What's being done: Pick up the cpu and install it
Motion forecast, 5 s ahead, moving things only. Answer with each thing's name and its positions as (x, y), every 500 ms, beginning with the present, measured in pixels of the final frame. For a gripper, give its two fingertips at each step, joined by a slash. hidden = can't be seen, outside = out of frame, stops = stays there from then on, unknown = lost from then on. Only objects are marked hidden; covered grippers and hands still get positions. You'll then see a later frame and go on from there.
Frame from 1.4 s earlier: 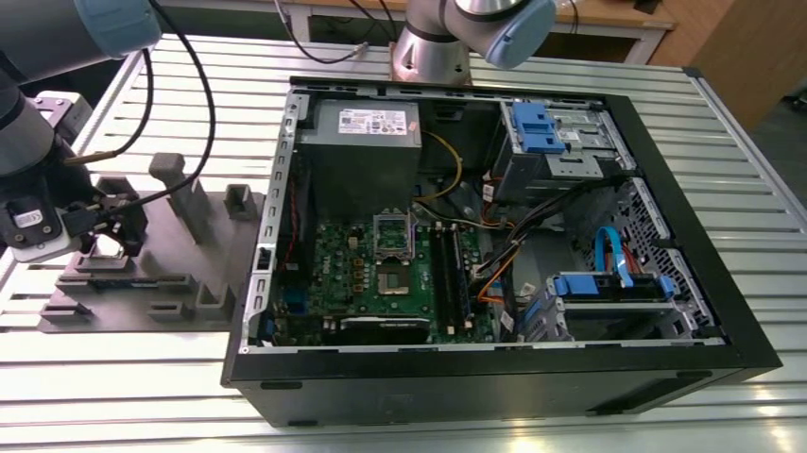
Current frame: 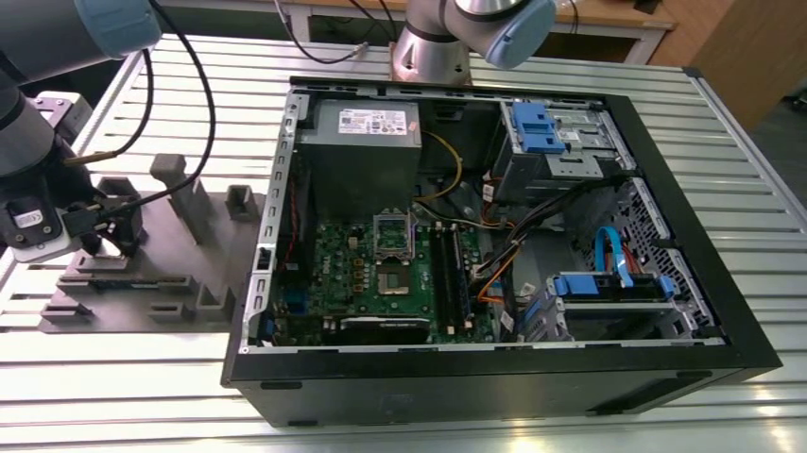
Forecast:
small square CPU chip: (111, 258) (111, 258) (110, 257) (108, 257) (108, 256) (107, 254) (106, 253) (104, 251) (101, 248) (98, 245) (92, 238)
gripper: (136, 262)/(106, 261) (136, 262)/(106, 261) (136, 262)/(105, 261) (135, 261)/(104, 260) (134, 259)/(103, 259) (133, 258)/(102, 258) (133, 258)/(102, 258) (133, 258)/(101, 258) (131, 255)/(99, 255) (127, 252)/(95, 251) (122, 246)/(89, 245)

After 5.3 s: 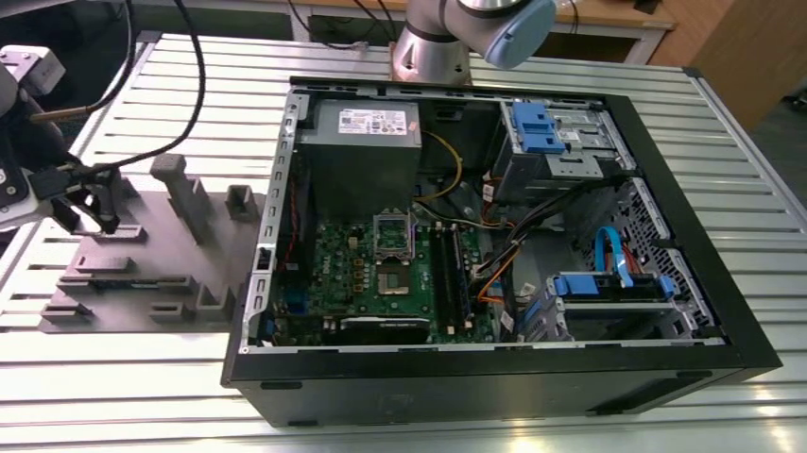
small square CPU chip: (88, 233) (85, 230) (82, 227) (78, 224) (76, 221) (74, 218) (72, 216) (70, 213) (67, 210) (64, 207) (61, 205)
gripper: (118, 241)/(85, 240) (112, 233)/(78, 233) (109, 230)/(75, 230) (109, 230)/(75, 230) (109, 230)/(75, 230) (109, 230)/(74, 229) (105, 225)/(70, 225) (99, 218)/(62, 217) stops

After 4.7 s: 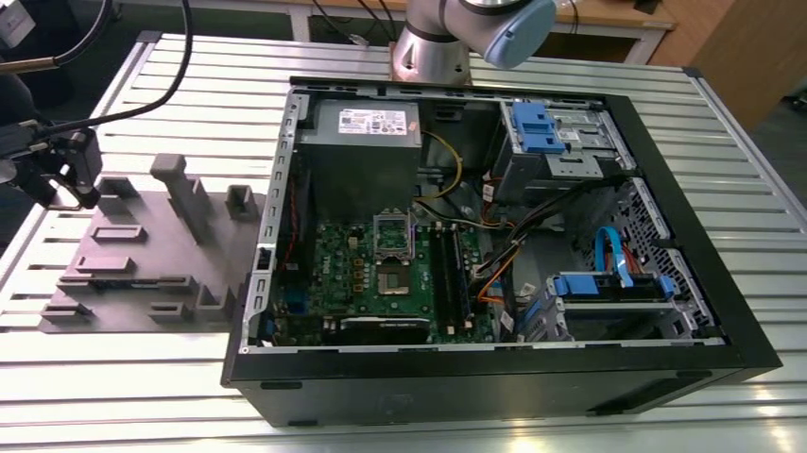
small square CPU chip: (63, 206) (60, 203) (57, 201) (55, 197) (54, 196) (54, 196) (52, 195) (51, 194) (49, 193) (43, 185) (37, 180)
gripper: (96, 215)/(59, 214) (96, 215)/(59, 214) (91, 210)/(54, 209) (87, 205)/(49, 204) (86, 204)/(49, 204) (85, 204)/(47, 203) (85, 202)/(47, 202) (85, 202)/(47, 202) (82, 200)/(44, 199) (78, 195)/(39, 194) (73, 189)/(33, 188)

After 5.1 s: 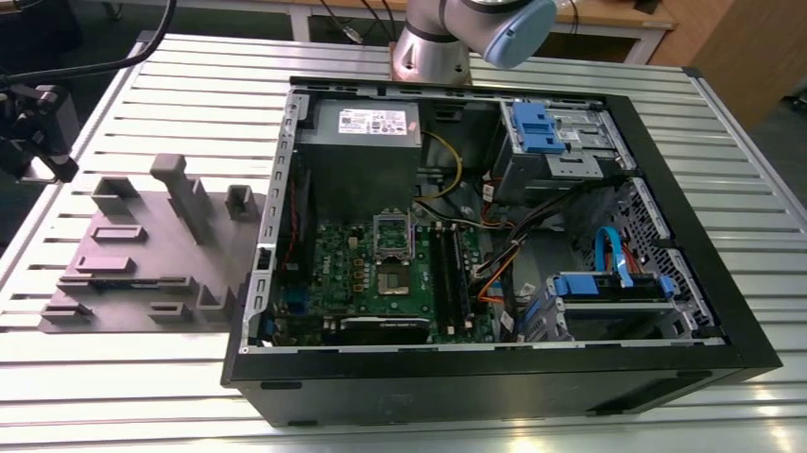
small square CPU chip: (37, 180) (34, 177) (31, 174) (28, 170) (28, 170) (32, 170) (37, 170) (40, 170) (43, 170) stops

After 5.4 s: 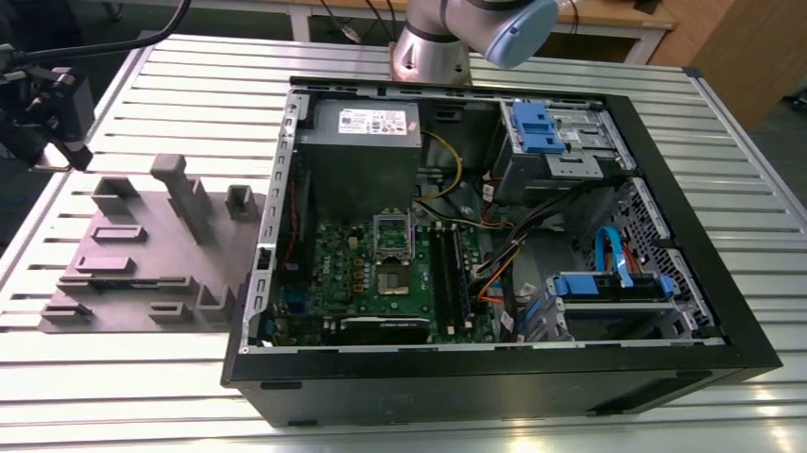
small square CPU chip: (50, 169) (57, 169) (57, 167) (53, 159) (46, 151) (41, 143) (44, 143) (55, 144) (70, 144) (86, 144) (107, 145)
gripper: (84, 177)/(43, 176) (94, 177)/(53, 176) (93, 175)/(52, 174) (88, 169)/(46, 168) (81, 160)/(38, 159) (75, 152)/(31, 151) (75, 151)/(32, 150) (85, 152)/(41, 151) (100, 152)/(57, 151) (117, 152)/(74, 151) (137, 152)/(94, 151)

